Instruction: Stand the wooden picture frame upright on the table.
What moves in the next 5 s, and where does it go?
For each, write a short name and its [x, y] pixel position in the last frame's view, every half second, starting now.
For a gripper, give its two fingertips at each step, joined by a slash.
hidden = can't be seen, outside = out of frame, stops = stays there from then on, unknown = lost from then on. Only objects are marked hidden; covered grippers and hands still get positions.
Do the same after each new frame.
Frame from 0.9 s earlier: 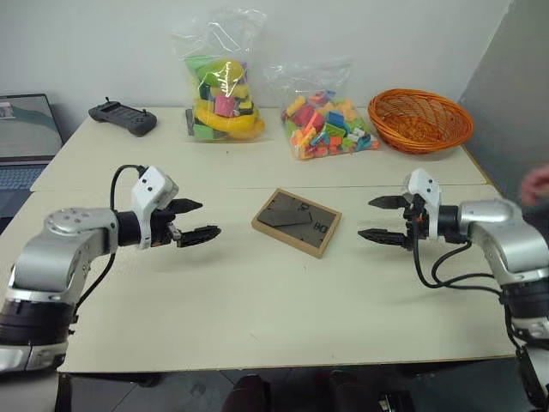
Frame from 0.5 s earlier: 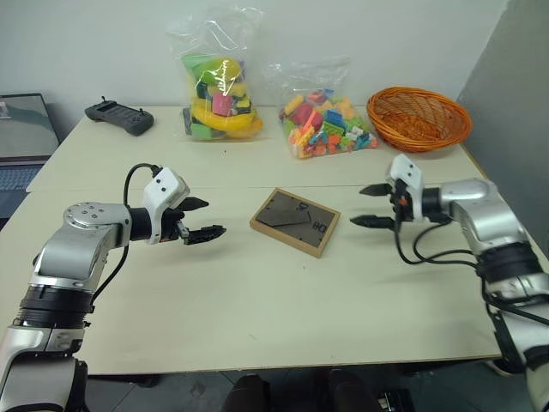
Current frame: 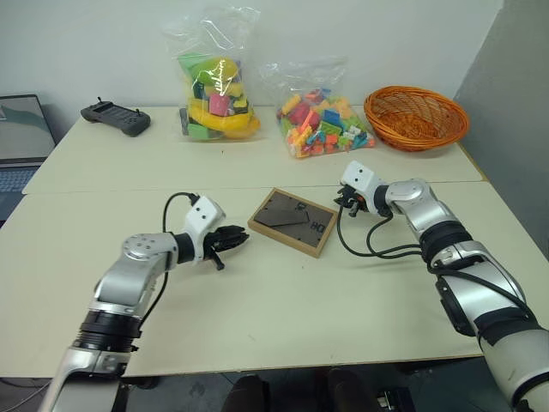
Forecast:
wooden picture frame: [295, 222] [287, 223] [281, 225] [281, 225] [270, 225] [265, 226] [282, 191] [283, 178] [278, 172] [288, 187] [296, 196]
left gripper: [245, 229]/[250, 235] [257, 227]/[258, 229] [249, 227]/[250, 229] [238, 231]/[232, 234] [263, 235]/[257, 244] [268, 243]/[262, 250] [286, 218]/[282, 225] [287, 208]/[283, 215] [282, 204]/[279, 211] [291, 215]/[286, 223] [297, 221]/[291, 229]
right gripper: [337, 191]/[334, 200] [318, 219]/[318, 222] [319, 220]/[319, 222] [313, 215]/[313, 218] [297, 228]/[298, 230] [301, 229]/[301, 232] [304, 172]/[306, 175] [308, 159]/[307, 169] [313, 161]/[307, 179] [324, 165]/[322, 198] [317, 165]/[322, 197]

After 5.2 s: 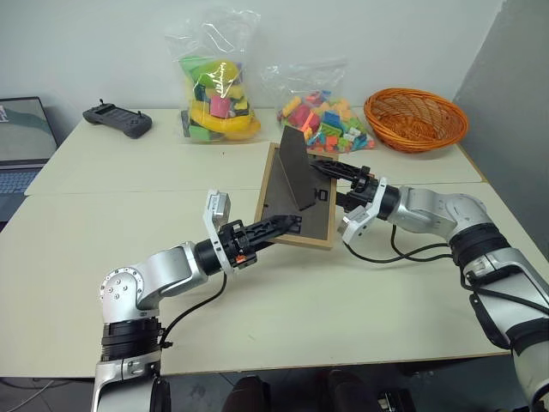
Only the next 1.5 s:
wooden picture frame: [298, 196] [301, 190] [299, 175] [290, 189]
left gripper: [298, 221]/[293, 229] [277, 197]/[271, 205] [237, 197]/[254, 213] [223, 216]/[256, 237]
right gripper: [310, 163]/[317, 191] [318, 166]/[320, 177] [307, 183]/[305, 192] [293, 214]/[288, 221]

